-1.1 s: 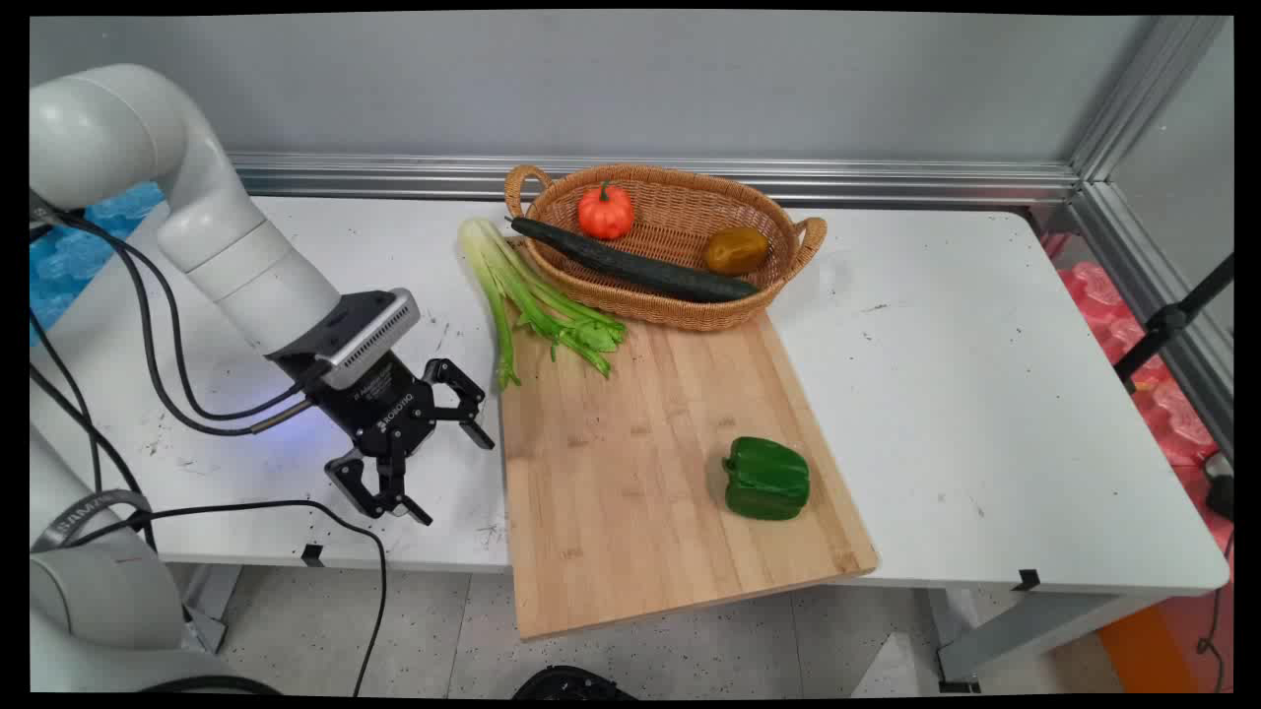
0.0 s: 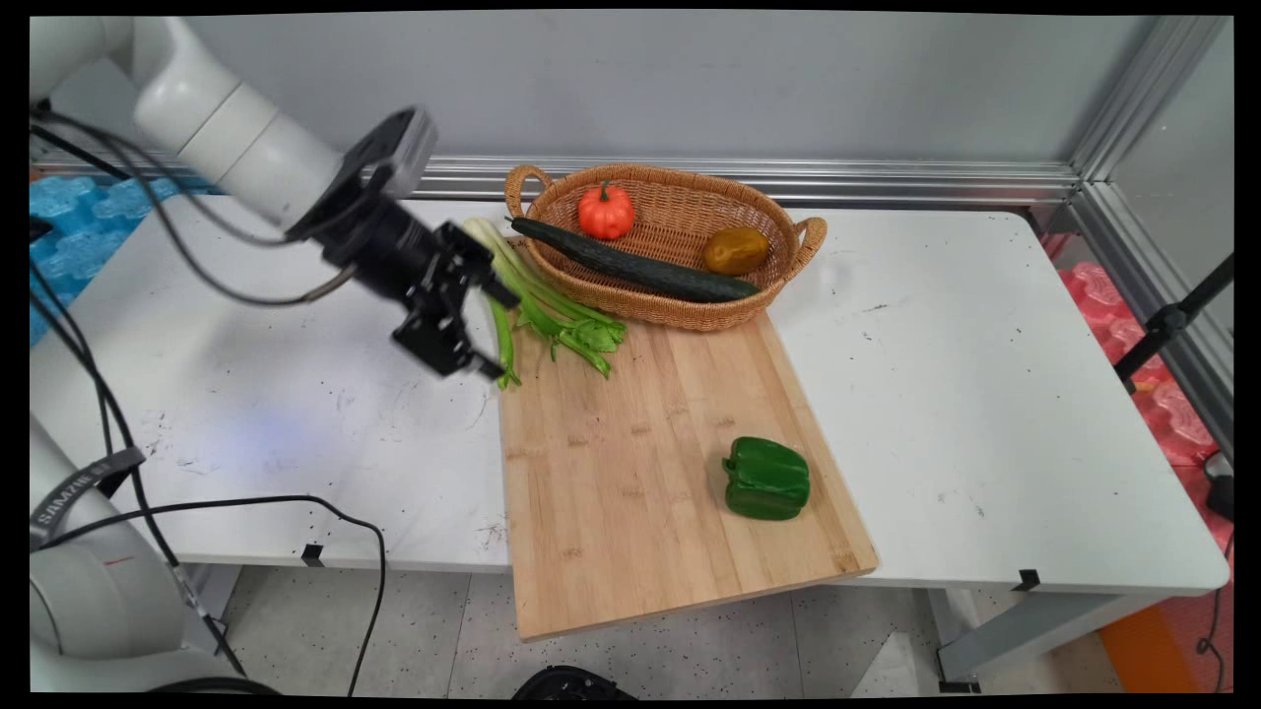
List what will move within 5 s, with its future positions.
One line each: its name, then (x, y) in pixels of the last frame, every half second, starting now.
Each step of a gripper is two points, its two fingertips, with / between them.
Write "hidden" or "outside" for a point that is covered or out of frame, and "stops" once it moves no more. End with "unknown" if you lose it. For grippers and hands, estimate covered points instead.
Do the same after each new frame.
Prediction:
yellow-brown potato: (735, 250) (735, 250) (735, 250) (735, 250) (735, 250) (735, 250) (735, 250) (732, 242) (716, 213) (695, 207) (676, 269)
black two-finger gripper: (498, 374)/(516, 303) (560, 305)/(560, 242) (629, 272)/(622, 223) (698, 239)/(683, 203) (733, 245)/(717, 211) (752, 262)/(735, 226) (761, 269)/(744, 235) (752, 256)/(740, 232) (736, 229)/(724, 203) (716, 229)/(706, 199) (687, 299)/(688, 259)

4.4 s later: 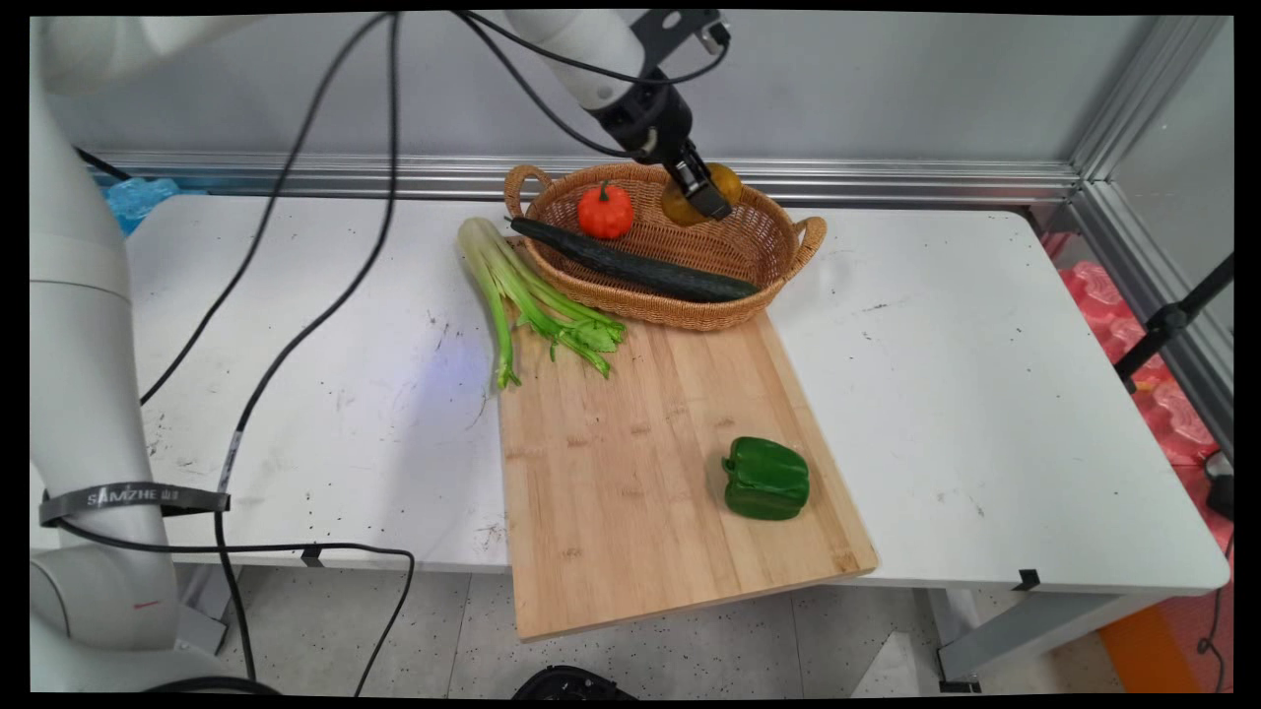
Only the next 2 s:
yellow-brown potato: (699, 195) (680, 257) (660, 319) (643, 390) (634, 455)
black two-finger gripper: (721, 215)/(709, 187) (693, 285)/(692, 247) (665, 355)/(674, 307) (641, 431)/(660, 375) (630, 496)/(654, 437)

